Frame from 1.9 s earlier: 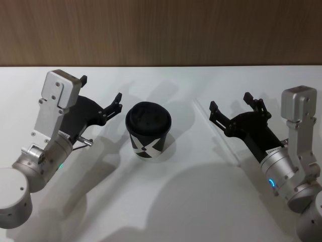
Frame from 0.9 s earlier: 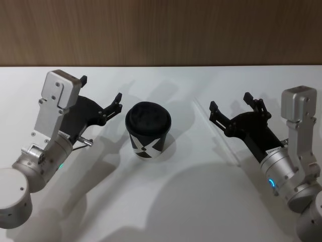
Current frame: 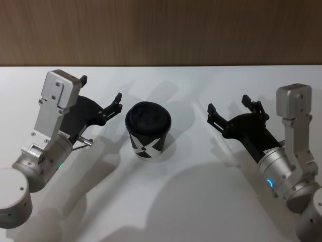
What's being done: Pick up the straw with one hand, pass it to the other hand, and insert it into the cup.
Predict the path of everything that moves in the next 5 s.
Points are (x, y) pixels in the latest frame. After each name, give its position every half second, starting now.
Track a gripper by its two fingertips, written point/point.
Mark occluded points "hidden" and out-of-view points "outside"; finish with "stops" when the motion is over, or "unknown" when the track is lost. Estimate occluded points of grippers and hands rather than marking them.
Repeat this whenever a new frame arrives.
robot's right gripper: (211, 105)/(245, 96) (210, 120)/(242, 111) (215, 135)/(246, 124) (220, 145)/(250, 134) (220, 152)/(248, 141) (223, 153)/(242, 145) (220, 155)/(236, 148) (218, 156)/(231, 150) (220, 155)/(230, 150) (224, 155)/(232, 151) (227, 155)/(232, 152)

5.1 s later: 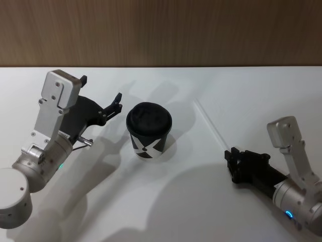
white plastic straw: (217, 132) (212, 133) (217, 116) (211, 86) (206, 55) (201, 25) (196, 22) (190, 20) (188, 19) stops
robot's left gripper: (85, 77)/(119, 95) (85, 77)/(119, 95) (85, 77)/(119, 95) (85, 77)/(119, 95) (85, 77)/(119, 95) (85, 77)/(119, 95) (85, 77)/(119, 95) (85, 77)/(119, 95) (79, 57)/(114, 74) (74, 22)/(111, 42) (76, 4)/(110, 26)
robot's right gripper: (228, 154)/(232, 152) (230, 152)/(233, 151) (238, 135)/(239, 134) (242, 97)/(243, 96) (233, 69)/(234, 68) (221, 49)/(222, 48) (211, 38)/(211, 37) (205, 37)/(206, 36) stops

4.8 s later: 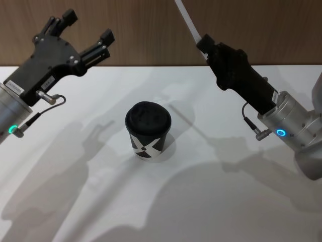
robot's left gripper: (74, 11)/(110, 31) outside/(115, 18) outside/(132, 10) outside/(149, 13) (140, 1)/(156, 7) outside outside outside outside outside outside

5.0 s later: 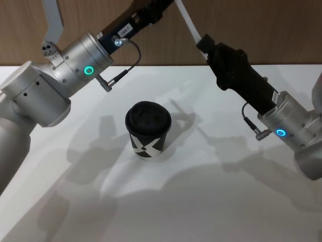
white plastic straw: (187, 19) (184, 18) (177, 18) (161, 23) (149, 37) (150, 49) (151, 54) (153, 57) (155, 61) (157, 68) (159, 81)
robot's left gripper: outside outside outside outside (156, 19)/(157, 20) (159, 38)/(160, 39) (161, 47)/(162, 48) (164, 55)/(165, 56) (165, 58)/(166, 59) (166, 62)/(167, 63) (166, 69)/(167, 70)
robot's right gripper: (203, 37)/(204, 36) (201, 37)/(204, 34) (196, 40)/(205, 28) (193, 45)/(209, 26) stops

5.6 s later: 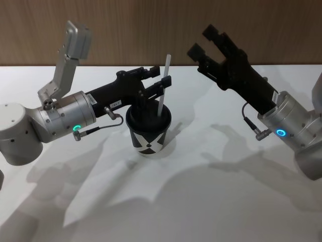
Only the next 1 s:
robot's left gripper: (159, 70)/(168, 78) (146, 66)/(165, 83) (138, 67)/(159, 85)
robot's right gripper: (193, 45)/(209, 26) (195, 47)/(211, 26) (203, 68)/(217, 48)

